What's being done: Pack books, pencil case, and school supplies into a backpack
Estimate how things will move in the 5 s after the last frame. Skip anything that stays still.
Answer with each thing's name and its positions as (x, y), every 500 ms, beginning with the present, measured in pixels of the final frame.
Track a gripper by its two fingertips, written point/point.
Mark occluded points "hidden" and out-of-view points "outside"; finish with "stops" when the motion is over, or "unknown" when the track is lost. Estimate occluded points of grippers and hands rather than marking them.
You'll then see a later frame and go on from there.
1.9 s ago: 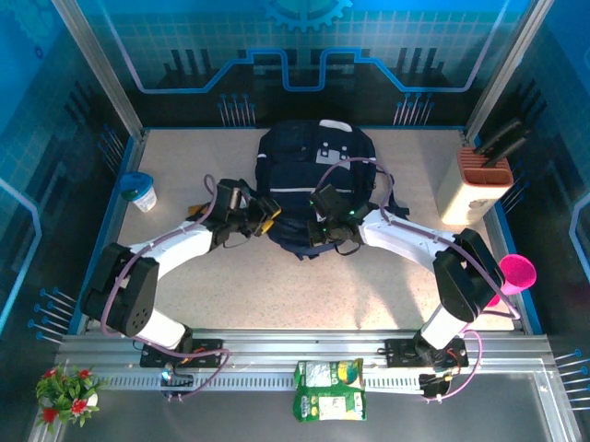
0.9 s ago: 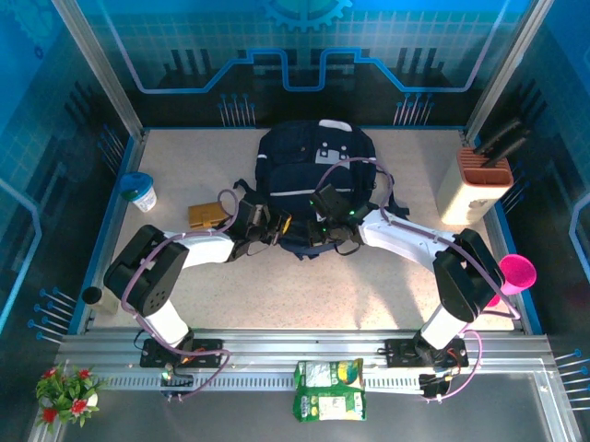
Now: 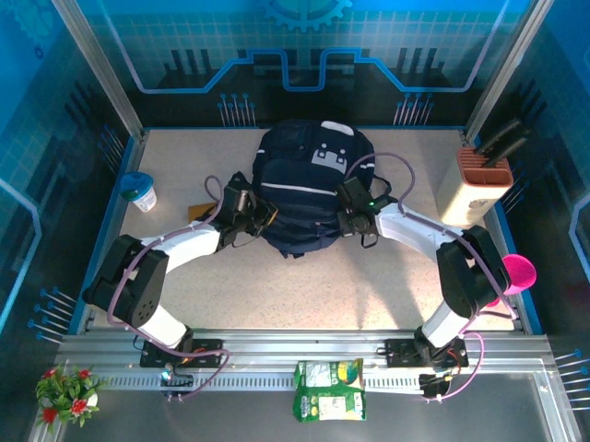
left gripper: (277, 211)/(272, 206) (276, 210)/(271, 206) (276, 210)/(271, 206) (272, 210)/(267, 206) (266, 211)/(261, 206) stops
right gripper: (341, 230)/(339, 218) (318, 236)/(315, 224) (307, 238)/(305, 228) (318, 224)/(316, 217) (333, 207)/(331, 200) (344, 195)/(342, 188) (340, 193)/(339, 183) (319, 197)/(318, 188) (316, 209)/(315, 202) (321, 219)/(320, 212) (323, 226)/(321, 219)

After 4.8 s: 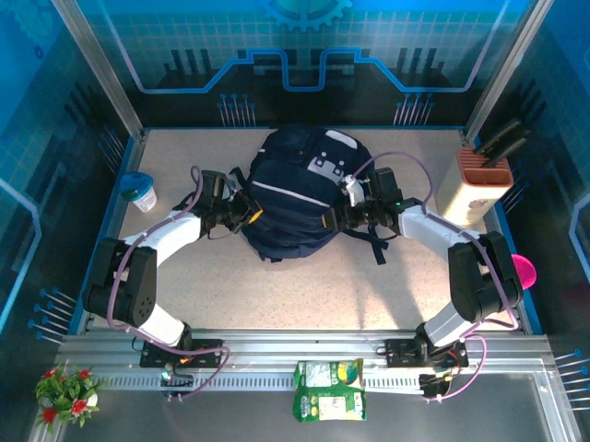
navy blue backpack: (304, 192) (304, 192) (310, 190) (316, 189) (318, 189) (317, 189) (317, 189) (317, 189) (317, 189) (317, 189) (324, 192)
left gripper: (262, 211)/(257, 205) (262, 211)/(257, 205) (272, 212)/(266, 205) (283, 214)/(277, 205) (307, 219)/(304, 208) (337, 229)/(341, 216) (324, 235)/(327, 227) (316, 233)/(319, 227) (297, 226)/(299, 220) (279, 219)/(279, 213) (304, 224)/(305, 218)
right gripper: (324, 223)/(322, 216) (323, 230)/(321, 222) (319, 230)/(317, 221) (314, 230)/(314, 220) (333, 219)/(335, 207) (348, 213)/(352, 202) (350, 214)/(355, 203) (342, 214)/(348, 203) (337, 213)/(342, 204) (332, 212)/(336, 206) (338, 214)/(342, 208)

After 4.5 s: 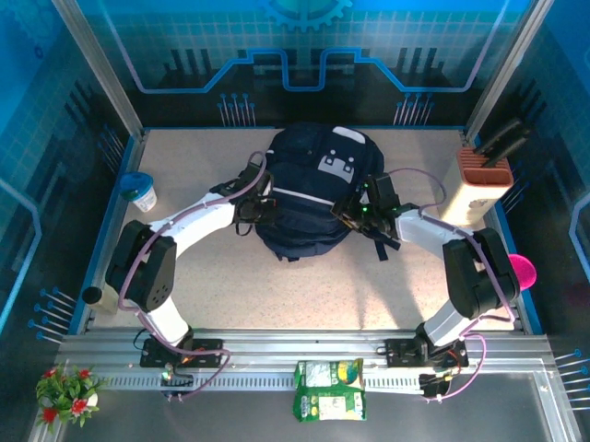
navy blue backpack: (317, 189) (324, 192) (332, 195) (331, 194) (330, 192) stops
small brown notebook: hidden hidden (206, 214) (206, 214) hidden hidden (206, 214) hidden (224, 212) (230, 224) (241, 245)
left gripper: (277, 218)/(277, 213) (306, 224)/(307, 219) (334, 230)/(336, 225) (319, 229)/(321, 224) (301, 223)/(303, 218) (294, 212)/(295, 206) (274, 206)/(273, 199) (245, 212)/(242, 202) (246, 211)/(244, 202) (245, 225)/(243, 216) (243, 248)/(240, 241)
right gripper: (332, 212)/(336, 206) (339, 214)/(342, 208) (346, 215)/(349, 210) (346, 218)/(350, 212) (347, 220)/(351, 214) (349, 220)/(352, 214) (348, 215)/(352, 207) (342, 211)/(346, 199) (334, 215)/(338, 203) (311, 223)/(313, 211) (279, 234)/(276, 222)

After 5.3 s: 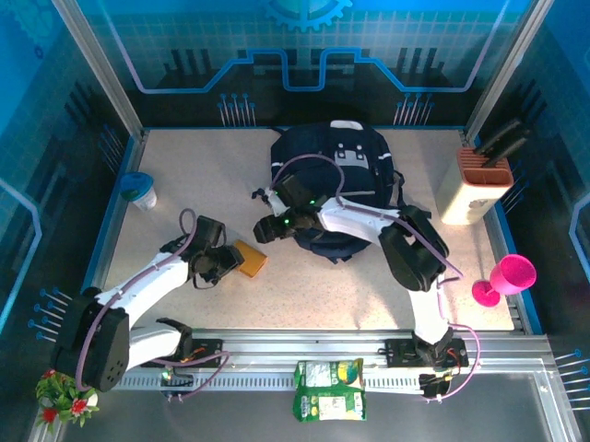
small brown notebook: (247, 258) (246, 257) (245, 256) (292, 217) (354, 198) (391, 201) (395, 205) (385, 210) (372, 207) (360, 199) (360, 200)
left gripper: (242, 262)/(239, 255) (241, 262)/(238, 256) (241, 262)/(239, 256) (265, 231)/(263, 222) (312, 226)/(314, 216) (342, 231)/(349, 223) (337, 217)/(344, 212) (336, 198)/(341, 193) (346, 192)/(350, 186) stops
right gripper: (259, 240)/(254, 228) (254, 251)/(249, 240) (252, 254)/(248, 245) (299, 223)/(297, 215) (356, 211)/(356, 203) (389, 216)/(391, 208) (392, 219)/(394, 211) (385, 222)/(388, 214) (373, 215)/(377, 208) (360, 199)/(364, 192) (365, 210)/(370, 201)

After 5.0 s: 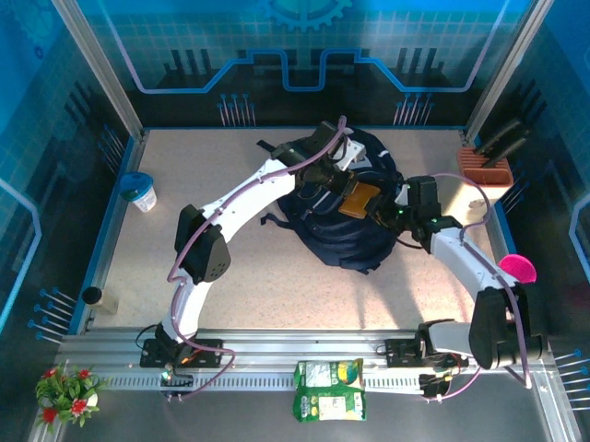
navy blue backpack: (339, 197) (339, 197) (340, 197) (340, 197) (340, 197) (327, 195) (310, 192) (318, 192) (325, 191) stops
small brown notebook: (360, 200) (347, 196) hidden hidden hidden hidden hidden hidden hidden hidden hidden
left gripper: (348, 192)/(352, 185) (346, 190)/(350, 183) (348, 189)/(351, 176) (308, 197)/(305, 185) (309, 199)/(306, 188) (301, 201)/(297, 193) (289, 203)/(286, 198) (301, 202)/(298, 196) (310, 203)/(306, 197) stops
right gripper: (365, 210)/(370, 201) (348, 205)/(353, 194) (374, 216)/(381, 205) (368, 226)/(373, 215) (360, 228)/(365, 219) (355, 221)/(360, 210) (350, 212)/(355, 199) (319, 240)/(321, 226) (310, 236)/(310, 221) stops

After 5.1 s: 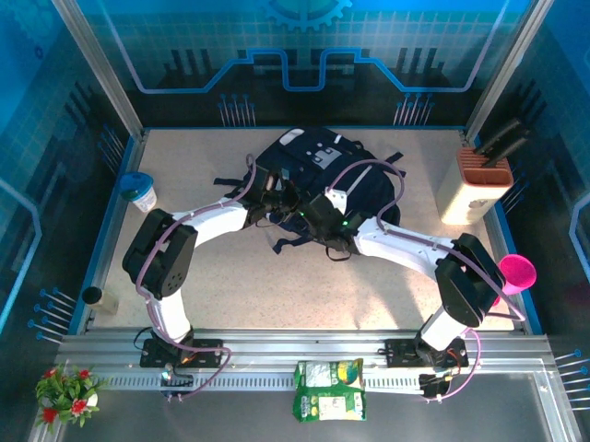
navy blue backpack: (325, 191) (325, 191) (325, 191) (315, 189) (299, 196) (298, 196) (296, 196) (293, 195) stops
left gripper: (310, 203)/(306, 197) (310, 203)/(306, 197) (311, 200)/(307, 194) (289, 194)/(285, 187) (267, 207)/(263, 201) (266, 210)/(262, 204) (264, 212)/(261, 207) (256, 209)/(254, 203) (254, 208)/(253, 203) (245, 197)/(241, 186) (220, 218)/(215, 204)
right gripper: (309, 231)/(308, 222) (308, 230)/(307, 223) (338, 239)/(336, 230) (324, 235)/(322, 224) (282, 233)/(278, 226) (307, 225)/(304, 219) (327, 218)/(324, 212) (339, 208)/(336, 202) (338, 197)/(335, 192) (352, 189)/(352, 178) (378, 223)/(378, 210)

